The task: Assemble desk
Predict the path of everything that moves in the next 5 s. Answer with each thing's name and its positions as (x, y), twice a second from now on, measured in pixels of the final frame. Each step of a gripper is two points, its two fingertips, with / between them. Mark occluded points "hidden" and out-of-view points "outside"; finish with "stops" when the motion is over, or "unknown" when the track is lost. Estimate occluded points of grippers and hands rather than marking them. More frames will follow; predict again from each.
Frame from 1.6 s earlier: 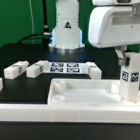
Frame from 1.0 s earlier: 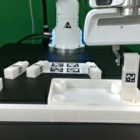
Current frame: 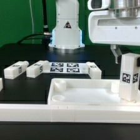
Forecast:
gripper: (125, 64)/(137, 65) (118, 63)/outside (118, 65)/outside (120, 66)/outside (127, 65)/(137, 63) (127, 65)/(138, 63) (125, 64)/(138, 64) (124, 64)/(138, 65) (127, 64)/(138, 66) (124, 63)/outside (119, 65)/outside

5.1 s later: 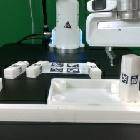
gripper: (118, 65)/outside (118, 67)/outside (119, 68)/outside (127, 67)/(138, 65) (124, 67)/(138, 66) (123, 67)/(137, 68) (126, 66)/(137, 68) (122, 66)/outside (117, 67)/outside (118, 68)/outside (122, 69)/outside

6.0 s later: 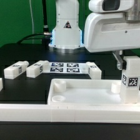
white table leg: (131, 81) (131, 81) (130, 81) (131, 81) (131, 81) (131, 81) (131, 81) (131, 81) (130, 81) (130, 81) (125, 80)
white square tabletop: (94, 95) (94, 95) (94, 95) (94, 95) (94, 95) (94, 95) (94, 95) (94, 95) (93, 94) (93, 94) (90, 92)
gripper: (125, 68)/(138, 67) (125, 67)/(139, 68) (127, 67)/(139, 69) (125, 66)/outside (121, 66)/outside (120, 68)/outside (120, 70)/outside (126, 70)/(138, 67) (128, 69)/(137, 67) (126, 69)/(139, 68) (121, 68)/(135, 69)

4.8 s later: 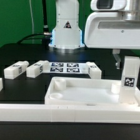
white table leg: (129, 81) (124, 79) (126, 77) stops
white square tabletop: (92, 94) (89, 92) (87, 93) stops
gripper: (125, 68)/(139, 69) (117, 67)/(130, 69) (110, 67)/(139, 71) (110, 54)/(139, 56) (110, 55)/(138, 56) (105, 56)/(131, 56) (103, 58)/(128, 58) (89, 65)/(111, 64) (88, 65)/(109, 64) (86, 66)/(106, 65) (86, 66)/(106, 65)

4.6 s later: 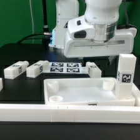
white table leg: (126, 77) (126, 77) (127, 78) (129, 78) stops
white table leg: (94, 71) (94, 71) (94, 71) (94, 71) (94, 71) (93, 71) (90, 66) (88, 61) (86, 56) (81, 49) (75, 50)
white square tabletop: (87, 93) (87, 93) (89, 93) (91, 92) stops
gripper: (86, 66)/(106, 65) (86, 67)/(106, 65) (85, 68)/(104, 67) (84, 69)/(104, 68) (83, 72)/(103, 71) (87, 72)/(98, 72) (88, 70)/(97, 69) (85, 57)/(94, 56) (83, 56)/(92, 54) (78, 45)/(88, 43) (71, 40)/(82, 39)

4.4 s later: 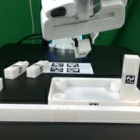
white table leg: (129, 79) (129, 79) (129, 79) (129, 79) (129, 79) (129, 79) (129, 79) (129, 79) (129, 79) (129, 79) (127, 76)
white table leg: (82, 49) (76, 50) (70, 51) (65, 54) (61, 56) (61, 59) (64, 62) (65, 67) (63, 69) (63, 72) (63, 74)
white square tabletop: (93, 93) (93, 93) (93, 93) (93, 93) (93, 93) (93, 93) (93, 93) (93, 93) (92, 92) (92, 92) (89, 91)
gripper: (78, 45)/(88, 43) (74, 43)/(85, 42) (66, 36)/(78, 35) (55, 36)/(68, 37) (56, 40)/(69, 41) (53, 41)/(66, 42) (59, 45)/(72, 46) (59, 50)/(73, 50) (57, 52)/(70, 52) (56, 55)/(69, 55) (57, 58)/(70, 58)

